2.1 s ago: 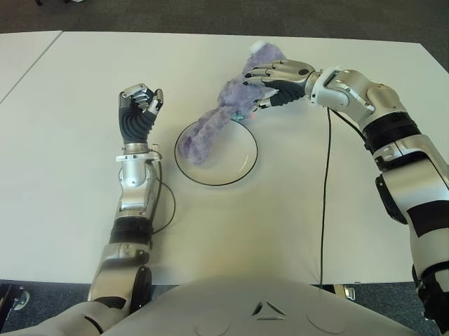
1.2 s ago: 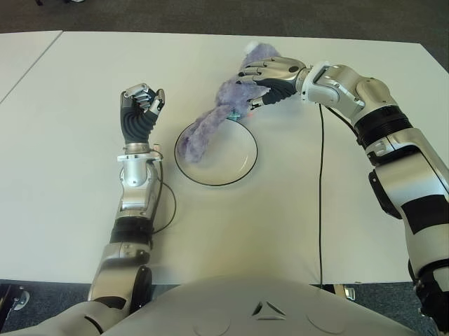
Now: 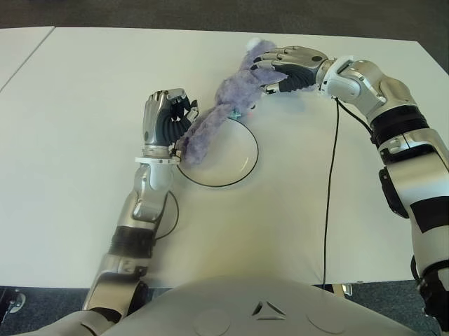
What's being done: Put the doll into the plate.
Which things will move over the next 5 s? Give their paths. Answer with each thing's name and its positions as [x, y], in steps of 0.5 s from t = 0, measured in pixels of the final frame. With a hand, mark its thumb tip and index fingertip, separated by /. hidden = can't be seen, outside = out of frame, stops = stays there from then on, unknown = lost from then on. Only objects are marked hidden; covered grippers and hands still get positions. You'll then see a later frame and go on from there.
left robot hand: [195, 102]/[189, 107] [209, 93]/[192, 67] [227, 81]/[206, 47] [244, 74]/[224, 44] [257, 77]/[238, 47] [264, 86]/[247, 59] [266, 95]/[249, 69] [264, 100]/[249, 74] [263, 103]/[248, 76] [261, 102]/[248, 74] [255, 101]/[246, 73]
right robot hand: [262, 89]/[250, 68] [279, 68]/[269, 45] [290, 62]/[280, 37] [294, 65]/[285, 40] [295, 70]/[288, 44] [300, 70]/[295, 46] [305, 69]/[302, 46] [308, 67]/[308, 45] [311, 67]/[311, 44] [314, 73]/[311, 48] [313, 77]/[312, 49]

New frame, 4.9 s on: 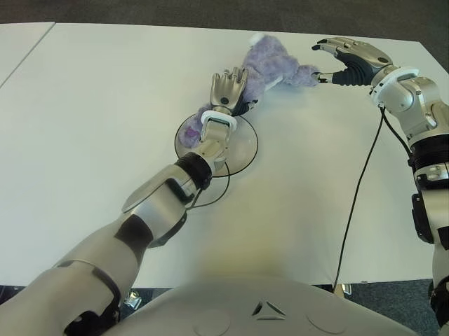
purple plush rabbit doll: [248, 85] [245, 83] [245, 82] [247, 76] [245, 69] [241, 63] [239, 56] [236, 49] [233, 40] [230, 34] [234, 34]
left robot hand: [256, 102]/[246, 72] [250, 100]/[244, 74] [247, 98]/[240, 70] [245, 90]/[231, 66] [240, 82]/[223, 65] [235, 76]/[217, 63] [232, 68]/[211, 60] [230, 58]/[206, 57] [226, 49]/[202, 52] [222, 43]/[200, 49] [225, 39]/[205, 47]
right robot hand: [313, 76]/[312, 48] [311, 81]/[310, 52] [310, 84]/[309, 54] [311, 86]/[309, 56] [309, 87]/[305, 60] [309, 87]/[302, 64] [307, 86]/[300, 62] [303, 85]/[297, 59] [299, 86]/[294, 60] [296, 85]/[292, 59] [294, 82]/[291, 55]

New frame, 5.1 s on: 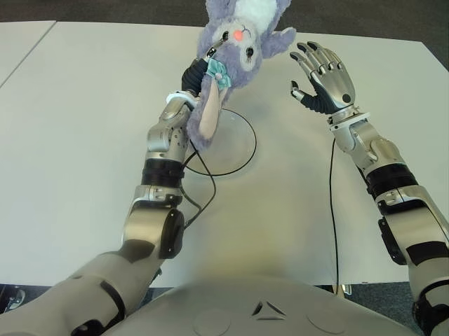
purple plush rabbit doll: [234, 34] [226, 49] [218, 64] [210, 78] [196, 79] [190, 85] [188, 95] [186, 104] [188, 109] [190, 113] [191, 115]
left robot hand: [225, 39]/[206, 46] [213, 49]/[195, 51] [201, 60]/[185, 56] [189, 71]/[174, 60] [176, 71]/[160, 59] [170, 76]/[154, 64] [168, 85]/[152, 73] [167, 95]/[151, 82] [168, 100]/[151, 86] [169, 104]/[152, 88] [169, 107]/[152, 91]
right robot hand: [293, 82]/[290, 54] [292, 80]/[290, 54] [290, 79]/[290, 53] [289, 77]/[290, 53] [288, 77]/[290, 51] [290, 75]/[293, 48] [296, 72]/[299, 44] [301, 70]/[305, 39] [318, 65]/[313, 50] [330, 61]/[318, 60] [330, 61]/[315, 64]

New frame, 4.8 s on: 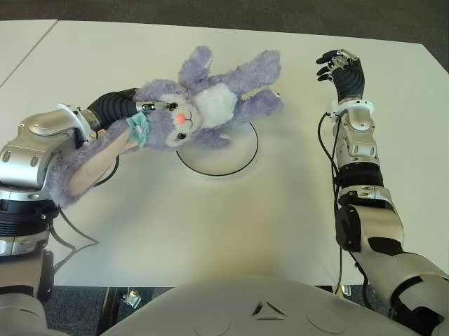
purple plush rabbit doll: [191, 115] [190, 115] [192, 116] [196, 119] [203, 124] [209, 128] [212, 133] [212, 135] [212, 136] [212, 138] [214, 134]
white plate with black rim: [216, 142] [216, 142] [217, 143] [219, 147] [221, 152] [222, 153] [222, 153] stops
left robot hand: [170, 106]/[152, 89] [168, 108]/[152, 93] [170, 109]/[154, 93] [173, 112]/[157, 95] [181, 117]/[165, 99] [186, 120]/[171, 101] [190, 128]/[176, 104] [191, 132]/[181, 104] [191, 135]/[186, 105] [191, 137]/[192, 105] [192, 132]/[193, 98]
right robot hand: [332, 60]/[316, 62] [328, 64]/[314, 67] [325, 69]/[310, 72] [322, 74]/[307, 76] [319, 77]/[304, 80] stops

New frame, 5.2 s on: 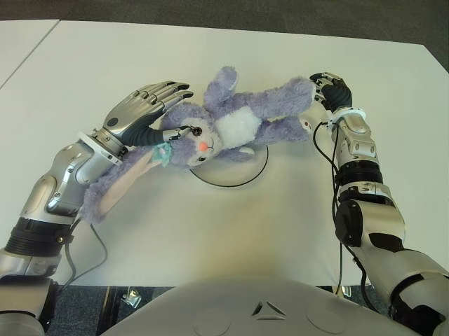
purple plush rabbit doll: [215, 132] [215, 130] [215, 129] [215, 130] [214, 130] [214, 130] [215, 130] [219, 129] [224, 127] stops
left robot hand: [192, 129]/[193, 94] [185, 120]/[189, 84] [183, 115]/[182, 71] [166, 86]/[153, 30] [140, 59]/[108, 3] [104, 35]/[64, 1] [71, 10]/[40, 2] [71, 5]/[51, 1] [76, 10]/[54, 0] [95, 26]/[77, 10] [121, 47]/[106, 28]
right robot hand: [320, 81]/[307, 82] [320, 81]/[307, 84] [319, 83]/[307, 85] [318, 85]/[306, 87] [318, 87]/[305, 89] [318, 88]/[305, 90] [319, 88]/[305, 89] [315, 78]/[301, 80] [314, 66]/[299, 68] [320, 60]/[305, 61] [321, 60]/[306, 62]

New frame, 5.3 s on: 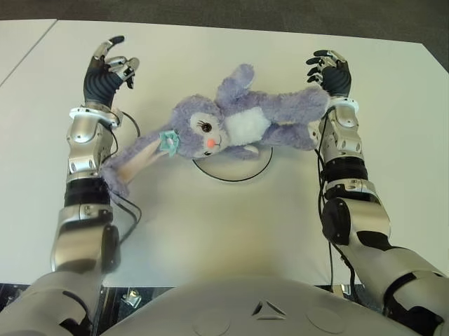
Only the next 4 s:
purple plush rabbit doll: [225, 129] [228, 132] [227, 134] [227, 133] [228, 134] [231, 137] [233, 139] [237, 139] [239, 139]
left robot hand: [136, 60]/[123, 39] [139, 82]/[142, 64] [131, 90]/[136, 73] [123, 85]/[128, 68] [127, 90]/[130, 73] [138, 95]/[142, 81] [145, 98]/[150, 86] [147, 98]/[152, 87] [149, 98]/[154, 88]
right robot hand: [322, 60]/[307, 62] [319, 70]/[304, 74] [313, 77]/[297, 81] [309, 82]/[294, 86] [310, 86]/[295, 90] [312, 95]/[298, 98] [316, 102]/[302, 104] [322, 105]/[308, 108] [327, 108]/[313, 111]

